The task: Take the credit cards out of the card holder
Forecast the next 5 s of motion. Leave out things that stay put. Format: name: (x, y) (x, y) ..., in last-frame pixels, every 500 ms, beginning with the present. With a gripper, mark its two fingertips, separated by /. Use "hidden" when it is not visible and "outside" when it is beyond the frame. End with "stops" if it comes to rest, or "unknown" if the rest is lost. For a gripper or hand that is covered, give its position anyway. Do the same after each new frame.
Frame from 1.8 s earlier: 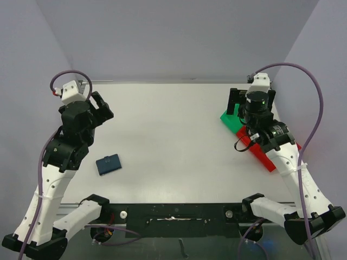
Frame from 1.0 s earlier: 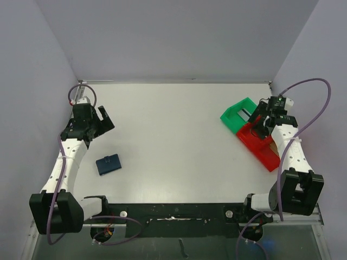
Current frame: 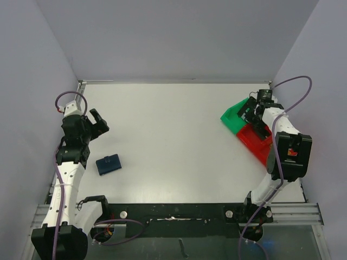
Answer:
green and red three-bin tray: (261, 134) (256, 133) (247, 130) (218, 121) (198, 122) (190, 125) stops
silver card with black stripe: (246, 116) (241, 115) (230, 114) (196, 113) (174, 118) (166, 121) (164, 123) (164, 123) hidden (164, 123) (164, 123)
black card: (262, 132) (258, 130) (249, 127) (219, 119) hidden hidden hidden hidden (188, 123) stops
gold card: (278, 148) (274, 146) (271, 145) hidden hidden hidden hidden hidden (212, 123) stops
robot's left gripper: (88, 130)/(105, 121) (87, 130)/(104, 121) (87, 130)/(104, 122) (86, 131)/(103, 122) (85, 131)/(102, 122) (84, 131)/(101, 122) (84, 132)/(101, 123) (79, 134)/(96, 123) (66, 144)/(81, 129) (63, 145)/(78, 129) (62, 145)/(77, 129)
robot's right gripper: (240, 117)/(252, 126) (241, 119)/(248, 125) (233, 121)/(237, 123) (203, 119)/(206, 120) (181, 122)/(185, 123) (174, 126)/(178, 126) (173, 129)/(178, 129) (163, 121)/(175, 121) (125, 134)/(136, 131) (109, 151)/(119, 146) (113, 161)/(118, 158)

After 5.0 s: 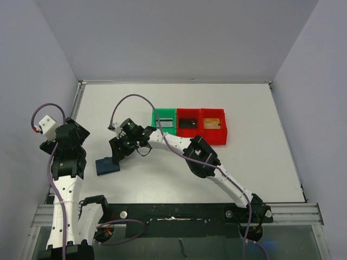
dark blue card holder: (108, 166) (108, 166) (129, 173) (151, 180) (167, 183) (166, 183) hidden (167, 178) stops
robot's left gripper: (62, 145)/(77, 129) (63, 145)/(78, 129) (63, 145)/(78, 129) (72, 140)/(87, 127) (101, 138)/(115, 129) (100, 140)/(114, 131) (99, 141)/(113, 131) (99, 141)/(113, 131) (99, 141)/(113, 131) (99, 141)/(113, 132) (113, 147)/(125, 138)
robot's right gripper: (112, 161)/(117, 158) (113, 161)/(117, 158) (119, 160)/(119, 160) (165, 176)/(165, 176) (171, 172)/(180, 168) (159, 196)/(164, 183) (159, 189)/(164, 178) (161, 171)/(172, 159) (159, 180)/(171, 167) (160, 182)/(172, 169) (161, 180)/(174, 170)

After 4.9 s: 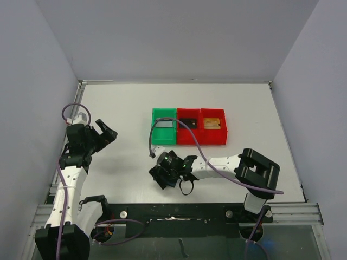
dark blue card holder: (168, 178) (170, 174) (173, 171) (173, 171) (173, 170) (171, 170) (170, 170) hidden (174, 165) (181, 173) (182, 173)
robot's left gripper: (103, 142)/(117, 133) (145, 164)/(157, 158) (158, 169)/(167, 161) (161, 166)/(164, 164) (163, 164)/(164, 163) (163, 163)/(163, 162) (162, 163)/(163, 162) (161, 162)/(163, 158) (154, 157)/(161, 149) (157, 157)/(167, 151) (162, 156)/(176, 155)
robot's right gripper: (160, 182)/(173, 170) (167, 172)/(178, 167) (165, 173)/(177, 168) (165, 173)/(176, 168) (165, 169)/(178, 163) (161, 173)/(173, 163) (163, 178)/(173, 169) (169, 169)/(171, 167) (174, 165)/(175, 165) (184, 171)/(191, 173) (190, 159)/(203, 164)

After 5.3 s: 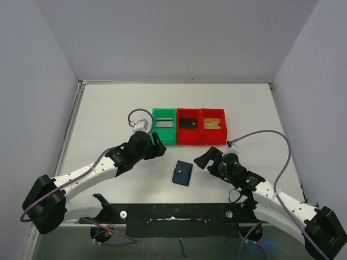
robot's left gripper: (155, 150)/(165, 148) (172, 159)/(181, 161) (176, 171)/(184, 173) (175, 170)/(183, 173) (176, 169)/(183, 172) (178, 169)/(182, 170) (177, 166)/(180, 167) (170, 162)/(178, 164) (178, 167)/(185, 170) (179, 165)/(181, 166) (171, 163)/(176, 165)
robot's right gripper: (195, 160)/(207, 167) (195, 164)/(203, 171) (193, 165)/(200, 171) (189, 165)/(196, 170) (189, 166)/(192, 168) (190, 167)/(191, 168) (190, 168)/(191, 168) (191, 167)/(192, 168) stops

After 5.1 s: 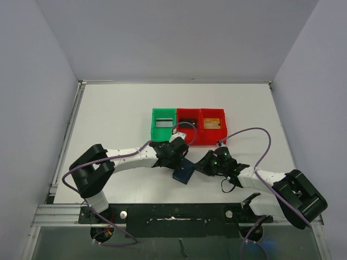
robot's left gripper: (171, 163)/(176, 165) (175, 165)/(176, 165) (178, 164)/(178, 164) (183, 158)/(183, 158) (184, 159)/(184, 159) (174, 157)/(174, 157) (163, 167)/(163, 167) stops
robot's right gripper: (194, 167)/(194, 167) (194, 167)/(195, 167) (192, 162)/(197, 165) (190, 161)/(195, 165) (192, 158)/(198, 162) (190, 159)/(196, 163) (184, 159)/(190, 163) (185, 159)/(193, 163) (183, 165)/(191, 169) (184, 162)/(194, 165) (182, 166)/(190, 169)

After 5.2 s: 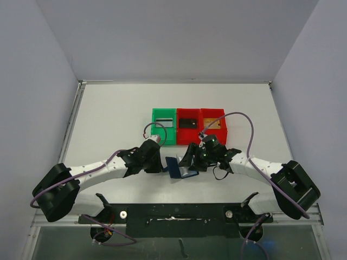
robot's right gripper: (179, 165)/(188, 169) (169, 168)/(176, 171) (165, 165)/(171, 167) (164, 159)/(166, 160) (178, 156)/(187, 159) (177, 162)/(188, 165) (175, 163)/(182, 165) (166, 160)/(172, 162) (166, 164)/(169, 167) (168, 164)/(170, 165) (169, 165)/(170, 166)

